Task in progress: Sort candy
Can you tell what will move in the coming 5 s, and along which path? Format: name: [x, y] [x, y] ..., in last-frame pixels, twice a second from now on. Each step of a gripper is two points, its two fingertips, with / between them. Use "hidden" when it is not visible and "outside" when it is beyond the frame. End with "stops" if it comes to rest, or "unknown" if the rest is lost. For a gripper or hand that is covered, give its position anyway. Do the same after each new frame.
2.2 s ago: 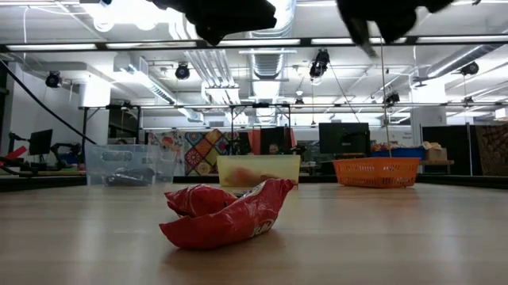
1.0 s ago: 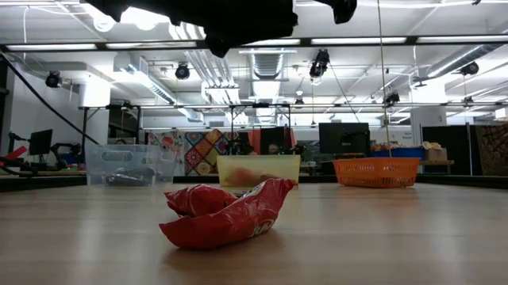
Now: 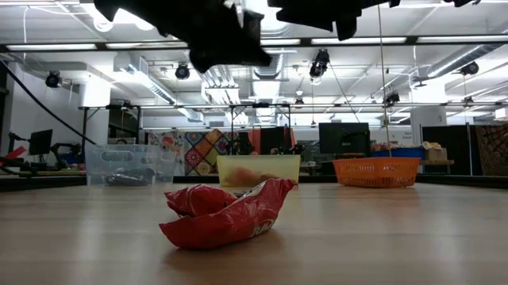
clear plastic bin: [130, 165] [130, 165] [130, 165] [138, 165] [146, 165] [149, 165] [148, 165] [126, 165] [121, 165] stops
dark brown wrapped candy: [252, 28] [179, 100] [147, 136] [149, 153] [150, 169] [150, 176] [149, 176] [124, 176] [118, 177] stops
robot's left gripper: [269, 59]/[269, 59] [181, 120]/[181, 120] [142, 145]/[143, 145] [138, 148]/[144, 152] [171, 147]/[177, 148] [152, 151]/[156, 153] [203, 140]/[207, 140] [166, 146]/[169, 148] [199, 145]/[199, 146] [197, 150]/[196, 153] [197, 176]/[194, 180]
robot's right gripper: [271, 6]/[278, 17] [273, 19]/[282, 29] [273, 20]/[281, 31] [273, 25]/[282, 34] [273, 26]/[282, 35] [272, 33]/[281, 40] [272, 34]/[281, 41] [274, 42]/[283, 48] [276, 48]/[284, 54] [279, 61]/[286, 64] [279, 65]/[287, 67]

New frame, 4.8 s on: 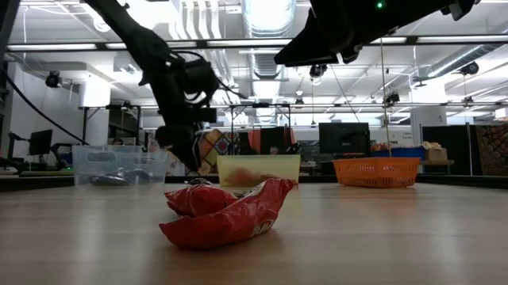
dark brown wrapped candy: [198, 182] [197, 176] [195, 165] [174, 135] [141, 139] [135, 172] stops
robot's left gripper: [199, 165]/[196, 169] [196, 183]/[194, 187] [190, 178]/[190, 178] [181, 121]/[181, 121] [134, 120]/[135, 121] [137, 117]/[140, 117] [91, 88]/[83, 84] outside outside outside outside
robot's right gripper: [278, 63]/[286, 65] [279, 66]/[287, 68] [279, 66]/[287, 68] [277, 65]/[285, 68] [273, 56]/[280, 61] [273, 54]/[277, 64] [310, 66]/[304, 80] [322, 67]/[314, 83] [329, 66]/[319, 83] stops

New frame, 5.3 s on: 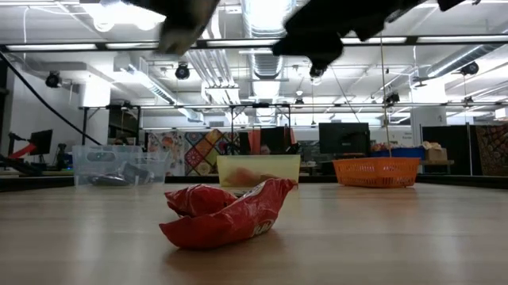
blue and white wrapped candy: [186, 24] [205, 25] [217, 25] [229, 29] [303, 65] [364, 130] [365, 159] [367, 166] stops
robot's left gripper: [188, 33]/[187, 33] [217, 12]/[217, 12] [223, 14]/[223, 14] [224, 13]/[224, 11] [212, 26]/[211, 16] [213, 31]/[213, 22] [217, 45]/[219, 37] [242, 124]/[250, 123] [260, 166]/[270, 168] [245, 188]/[255, 194] [244, 200]/[250, 203]
robot's right gripper: [289, 34]/[278, 53] [247, 8]/[247, 26] outside outside [296, 56]/[296, 56] [368, 126]/[373, 125] [357, 119]/[368, 118] [344, 95]/[353, 98] [344, 83]/[353, 88] [343, 83]/[352, 88] [342, 94]/[351, 100]

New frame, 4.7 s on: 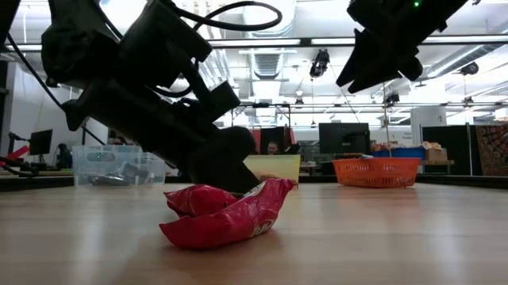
flat dark wrapped candy: [248, 196] [248, 196] [248, 196] hidden hidden [268, 197] [263, 180] [214, 135] [147, 126] [110, 174] [110, 176]
robot's left gripper: [243, 194]/[253, 200] [250, 201]/[250, 202] [256, 153]/[256, 153] [241, 173]/[243, 175] [241, 196]/[248, 203] [243, 211]/[246, 215] [247, 187]/[248, 189] [221, 128]/[224, 128] [126, 120]/[132, 121] [122, 125]/[132, 129] [157, 118]/[161, 116]
robot's right gripper: [341, 85]/[350, 91] [341, 94]/[351, 99] [340, 93]/[349, 98] [342, 97]/[350, 102] [339, 94]/[348, 100] stops

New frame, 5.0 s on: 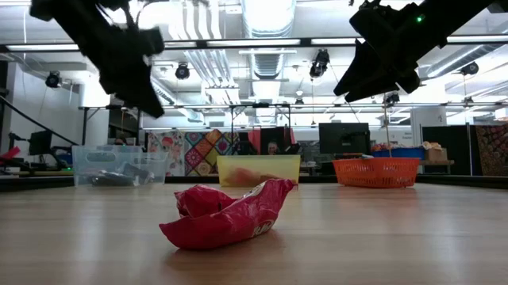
red wrapped candy: [206, 203] [206, 203] [204, 200] [192, 186] [194, 169] [228, 113] [246, 128] [246, 171] [247, 176] stops
robot's left gripper: [157, 118]/[161, 116] [185, 77]/[171, 71] [199, 173]/[174, 177] [202, 207]/[179, 213] [199, 195]/[198, 196] [232, 115]/[232, 115] [242, 123]/[242, 123] [240, 136]/[245, 137] [254, 89]/[258, 88] [243, 70]/[246, 70] [241, 69]/[244, 68]
robot's right gripper: [338, 94]/[347, 99] [338, 93]/[347, 99] [337, 93]/[346, 99] [334, 88]/[342, 95] [334, 89]/[343, 95] [334, 90]/[343, 96] [335, 90]/[343, 97] [336, 92]/[344, 99] [410, 98]/[411, 121] outside outside

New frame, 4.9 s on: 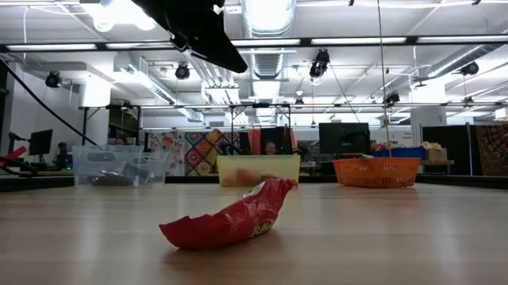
blue and white wrapped candy: hidden hidden hidden [376, 121] [372, 126] [366, 145] hidden hidden hidden hidden hidden
robot's left gripper: [241, 69]/[244, 69] [242, 68]/[245, 67] [242, 68]/[245, 67] [245, 64]/[249, 62] [245, 64]/[249, 62] [245, 65]/[249, 63] [229, 82]/[232, 79] [133, 135]/[131, 129] [5, 155]/outside outside outside
robot's right gripper: outside outside outside [407, 122]/[407, 122] [354, 110]/[354, 109] [369, 136]/[372, 135] [361, 128]/[371, 125] [333, 103]/[341, 104] [327, 96]/[335, 98] stops

